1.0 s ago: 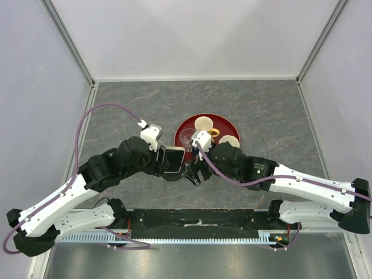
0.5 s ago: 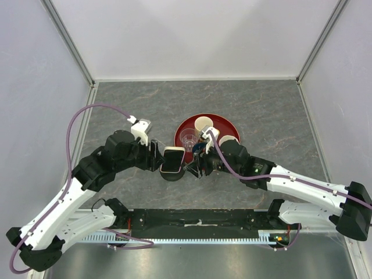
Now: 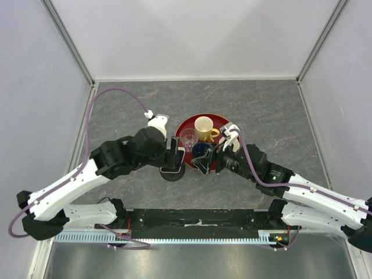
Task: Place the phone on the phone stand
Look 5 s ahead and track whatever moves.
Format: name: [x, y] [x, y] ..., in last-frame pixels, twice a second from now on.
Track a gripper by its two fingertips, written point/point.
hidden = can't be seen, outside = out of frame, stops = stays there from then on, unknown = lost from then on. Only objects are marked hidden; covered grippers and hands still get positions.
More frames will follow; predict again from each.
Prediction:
black phone with cream case: [173, 160] [172, 160] hidden hidden hidden hidden [145, 128] [148, 102] [154, 89] [167, 79] [175, 75]
black round-base phone stand: [173, 168] [173, 168] [173, 168] [166, 170] [160, 172] [156, 171] [149, 150] [148, 115] [154, 102] [169, 92] [177, 88]
robot's left gripper: [159, 153]/[178, 158] [161, 153]/[183, 155] [163, 153]/[184, 155] [162, 153]/[183, 155] [160, 153]/[179, 154] [160, 153]/[179, 154] [141, 135]/[160, 136] [138, 94]/[156, 94] [145, 80]/[161, 81] [160, 68]/[174, 71] [172, 64]/[186, 66]
robot's right gripper: [192, 160]/[205, 151] [195, 159]/[209, 150] [198, 160]/[212, 151] [198, 161]/[213, 152] stops

